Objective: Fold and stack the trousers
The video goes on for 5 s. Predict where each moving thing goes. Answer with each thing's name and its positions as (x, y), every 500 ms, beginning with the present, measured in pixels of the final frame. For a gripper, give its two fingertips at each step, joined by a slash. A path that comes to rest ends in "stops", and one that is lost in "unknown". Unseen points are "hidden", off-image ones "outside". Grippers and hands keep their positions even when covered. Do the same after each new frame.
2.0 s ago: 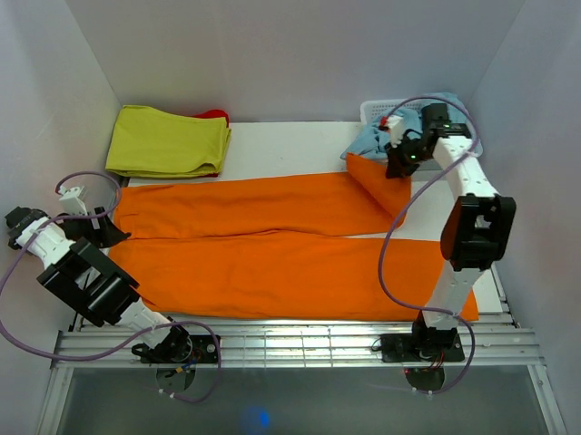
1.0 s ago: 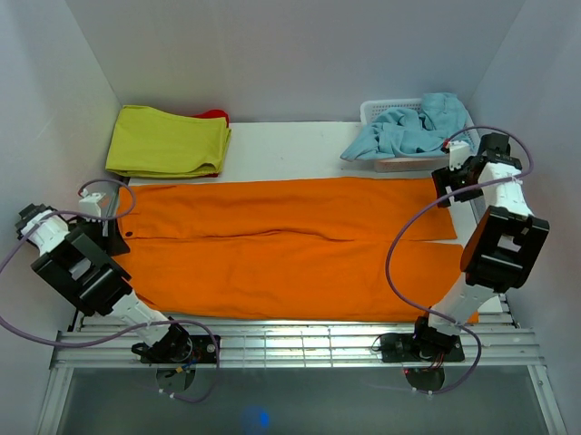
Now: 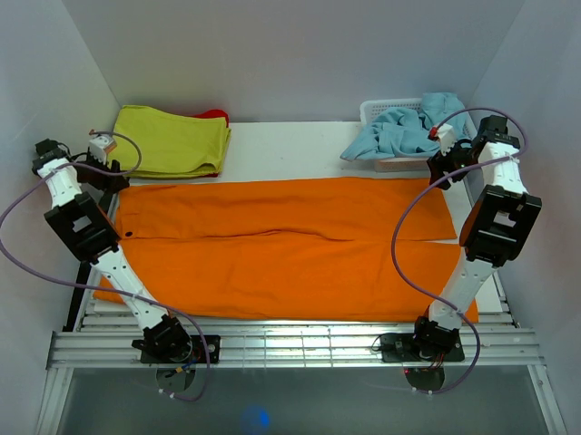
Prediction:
orange trousers: (286, 250) (286, 253) (287, 255) (288, 255) (288, 254) (290, 253) (293, 250) (291, 253) (286, 271) (285, 277) (285, 277)
robot's left gripper: (115, 175)/(129, 185) (136, 200)/(137, 201) (138, 202)/(138, 202) (143, 204)/(143, 204) (145, 205)/(145, 205) (145, 205)/(145, 205) (138, 191)/(138, 191) (108, 191)/(108, 191) (95, 254)/(95, 254) (86, 282)/(107, 289) (131, 233)/(144, 248)
robot's right gripper: (431, 184)/(443, 171) (424, 190)/(431, 179) (420, 220)/(423, 213) (431, 193)/(440, 176) (423, 196)/(434, 179) (427, 185)/(427, 185) (445, 172)/(445, 172) (461, 197)/(461, 197) (466, 271)/(466, 271) (458, 307)/(476, 288) (435, 259)/(442, 246)

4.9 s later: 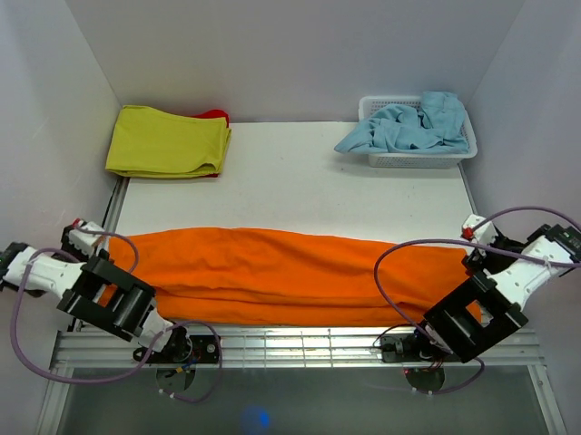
orange trousers: (285, 277) (287, 278) (286, 261) (284, 242) (283, 227) (283, 227) (283, 227) (283, 227) (283, 229) (282, 232) (281, 233)
robot's left gripper: (94, 244)/(113, 259) (148, 270)/(159, 279) (159, 237)/(169, 238) (143, 198)/(159, 205) (126, 214)/(136, 230) (129, 222)/(135, 240) (129, 225)/(132, 235) (124, 214)/(124, 215) (130, 244)/(131, 245) (102, 229)/(116, 253) (183, 192)/(192, 220)
robot's right gripper: (467, 271)/(480, 252) (420, 295)/(424, 288) (424, 249)/(429, 246) (425, 205)/(437, 191) (333, 239)/(334, 225) (324, 252)/(324, 239) (322, 247)/(322, 247) (323, 228)/(323, 228) (329, 263)/(329, 263) (324, 265)/(324, 256) (378, 221)/(388, 206)

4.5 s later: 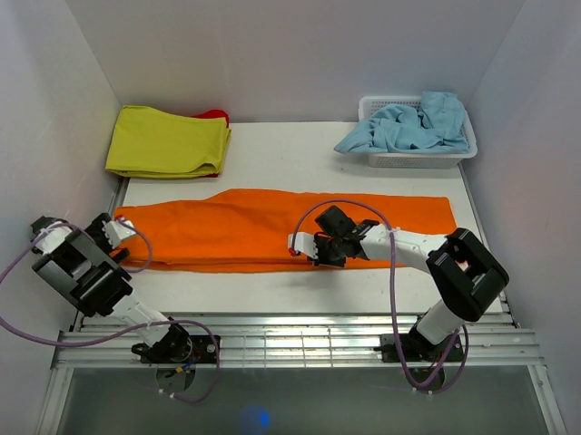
robot's left gripper: (110, 235)/(123, 258) (169, 186)/(178, 213) (228, 216)/(235, 238) (249, 233)/(259, 253) (246, 240)/(257, 260) (246, 241)/(257, 261) (246, 242)/(257, 261) (247, 240)/(257, 259) (248, 239)/(256, 259) (273, 248)/(276, 263) (288, 261)/(290, 273)
robot's right gripper: (325, 262)/(325, 261) (360, 224)/(369, 208) (441, 237)/(449, 236) (439, 246)/(451, 250) (437, 251)/(449, 255) (439, 252)/(452, 257) (441, 255)/(441, 255) (451, 240)/(451, 240) (457, 247)/(457, 247) (457, 248)/(457, 248) (460, 243)/(460, 243)

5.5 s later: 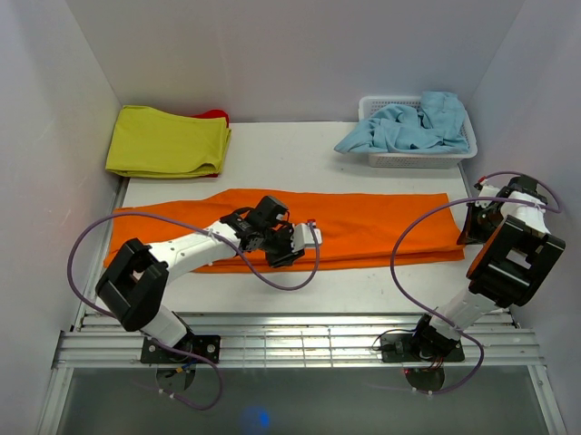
orange trousers: (284, 231) (284, 231) (284, 231) (284, 232) (285, 233) (285, 233) (287, 233) (297, 235) (299, 235) (281, 233) (263, 233)
robot's left gripper: (291, 255)/(292, 265) (289, 258)/(289, 265) (284, 261)/(284, 261) (284, 262)/(284, 262) (281, 266)/(283, 281) (235, 191)/(253, 209) (171, 187)/(196, 195) (154, 200)/(175, 203) (179, 258)/(195, 256) (173, 246)/(193, 247) (175, 253)/(195, 252)
robot's right gripper: (460, 243)/(460, 243) (460, 242)/(460, 242) (461, 240)/(461, 240) (464, 238)/(464, 238) (461, 248)/(464, 248) (461, 231)/(478, 233) (445, 236)/(451, 237) (461, 237)/(461, 237) (462, 229)/(463, 230) (407, 197)/(407, 197) (320, 210)/(320, 210)

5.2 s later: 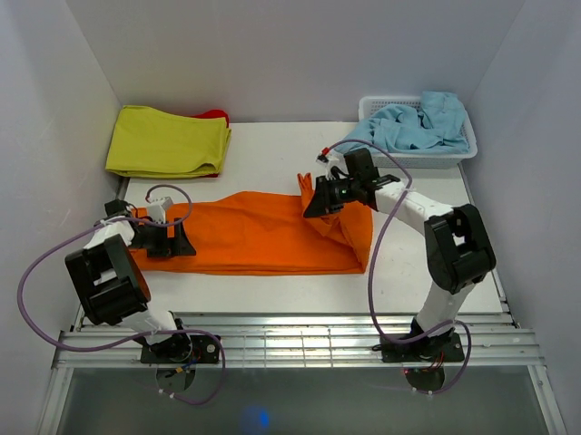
orange trousers: (256, 233) (248, 235) (246, 235) (246, 235) (246, 235) (255, 235) (275, 234) (282, 231) (262, 232) (250, 230) (240, 232)
robot's left gripper: (175, 253)/(195, 252) (175, 253)/(195, 252) (176, 252)/(195, 251) (185, 220)/(204, 227) (189, 217)/(208, 218) (151, 243)/(168, 233) (147, 242)/(164, 234) (154, 248)/(169, 239) (177, 245)/(182, 243) stops
robot's right gripper: (304, 215)/(304, 215) (273, 234)/(274, 234) (253, 241)/(263, 240) (291, 209)/(301, 203) (360, 228)/(378, 228) (357, 241)/(357, 241) (392, 224)/(392, 224) (376, 198)/(376, 198) (312, 187)/(312, 187) (243, 197)/(243, 197) (206, 205)/(206, 205)

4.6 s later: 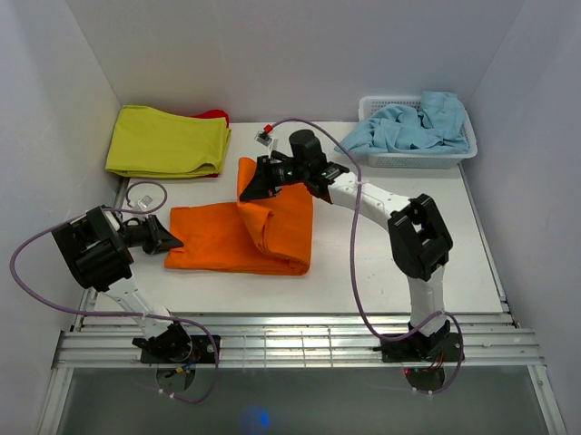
orange trousers: (248, 229) (239, 233) (235, 232) (236, 230) (235, 229) (234, 229) (234, 229) (234, 229) (234, 229) (229, 230) (228, 232)
robot's left gripper: (182, 244)/(183, 243) (182, 245)/(183, 244) (182, 245)/(183, 244) (188, 244)/(189, 243) (173, 244)/(181, 235) (155, 230)/(165, 224) (175, 236)/(188, 231) (176, 233)/(186, 229) (184, 225)/(186, 223) (177, 221)/(177, 221) (175, 245)/(175, 245)
robot's right gripper: (239, 198)/(239, 198) (204, 207)/(204, 207) (193, 220)/(193, 220) (184, 220)/(184, 220) (180, 227)/(182, 227) (195, 227)/(205, 222) (309, 223)/(326, 222) (293, 224)/(301, 226) (286, 214)/(292, 219) (286, 213)/(293, 219) (280, 210)/(287, 216)

